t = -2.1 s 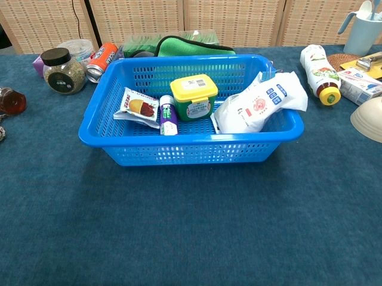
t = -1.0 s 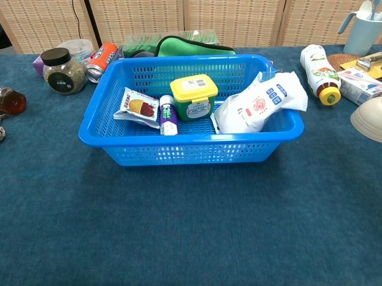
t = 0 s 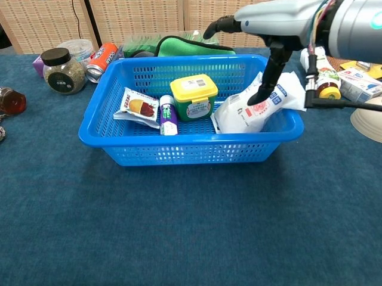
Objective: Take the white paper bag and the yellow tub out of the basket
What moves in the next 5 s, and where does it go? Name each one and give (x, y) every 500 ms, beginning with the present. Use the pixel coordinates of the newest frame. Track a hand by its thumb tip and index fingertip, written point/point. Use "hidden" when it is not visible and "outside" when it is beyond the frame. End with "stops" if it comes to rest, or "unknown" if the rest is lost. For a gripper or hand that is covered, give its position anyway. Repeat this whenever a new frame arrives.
white paper bag: (258, 104) (258, 104) (258, 104) (257, 105) (254, 110) (246, 105) (252, 67) (302, 18) (346, 63) (337, 104) (337, 104)
green tub with yellow lid: (194, 98) (194, 98) (194, 98) (194, 98) (193, 97) (189, 96) (185, 96) (193, 106) stops
five-fingered robot hand: (249, 103)/(205, 37) (246, 112)/(207, 56) (263, 122)/(223, 77) (266, 129)/(225, 88) (263, 129)/(230, 98) (253, 115)/(225, 89) (260, 74)/(234, 46) (321, 19)/(298, 6) (360, 61)/(342, 26) (347, 60)/(324, 1) (266, 78)/(242, 18)

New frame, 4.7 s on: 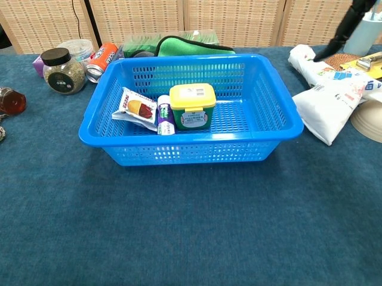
green tub with yellow lid: (193, 106) (193, 106) (193, 106) (193, 106) (193, 98) (228, 57) (325, 21) (355, 77) (368, 110) (374, 133) (369, 139)
five-fingered robot hand: (315, 60)/(301, 0) (233, 89)/(202, 29) (217, 116)/(185, 61) (211, 128)/(182, 79) (203, 118)/(182, 73) (232, 72)/(219, 39) (327, 38)/(319, 0) (365, 97)/(338, 48) (376, 124)/(352, 83) (368, 121)/(362, 76) (357, 72)/(371, 20)

